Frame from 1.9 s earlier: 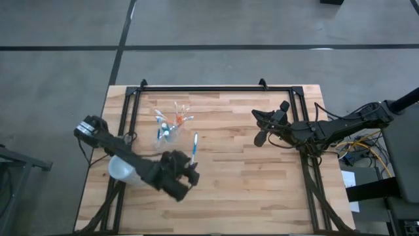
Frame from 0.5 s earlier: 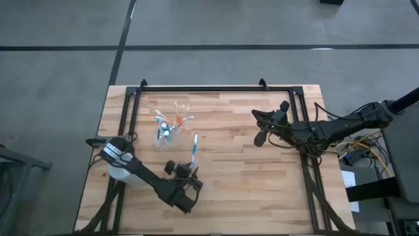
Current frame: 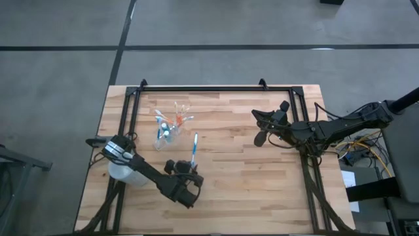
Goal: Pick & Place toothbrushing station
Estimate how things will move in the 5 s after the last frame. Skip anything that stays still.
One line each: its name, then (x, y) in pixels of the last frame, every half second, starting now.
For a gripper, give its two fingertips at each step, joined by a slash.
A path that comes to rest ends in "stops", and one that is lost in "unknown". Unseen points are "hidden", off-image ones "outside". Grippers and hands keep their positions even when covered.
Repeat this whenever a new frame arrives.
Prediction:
blue and white toothbrush: (194, 149) (198, 151) (201, 156) (190, 157) (170, 157) (155, 154) (150, 146) (149, 141) (151, 139) (153, 137) (158, 136)
robot's left gripper: (190, 162)/(196, 166) (191, 164)/(194, 165) (192, 165)/(193, 165) (185, 168)/(186, 169) (161, 165)/(162, 165) (143, 159)/(145, 159) (135, 152)/(137, 152) (132, 149)/(133, 149) (134, 148)/(135, 148) (145, 145)/(146, 144) (149, 144)/(152, 143)

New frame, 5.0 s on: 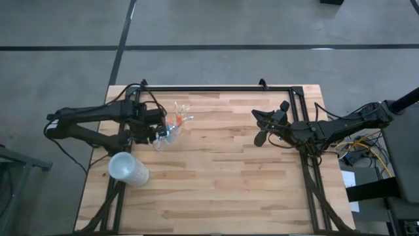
robot's left gripper: (149, 144)/(152, 143) (148, 143)/(155, 142) (160, 118)/(167, 119) (181, 114)/(184, 123) (168, 114)/(168, 123) (163, 113)/(165, 120) (160, 118)/(161, 124) (161, 119)/(163, 125) (153, 113)/(155, 121) stops

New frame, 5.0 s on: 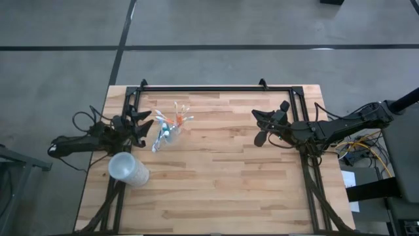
robot's right gripper: (252, 111)/(252, 111) (257, 117)/(257, 116) (269, 130)/(269, 129) (270, 132)/(271, 132) (271, 133)/(271, 133) (269, 136)/(269, 136) (269, 136)/(269, 136) (268, 141)/(268, 141) stops

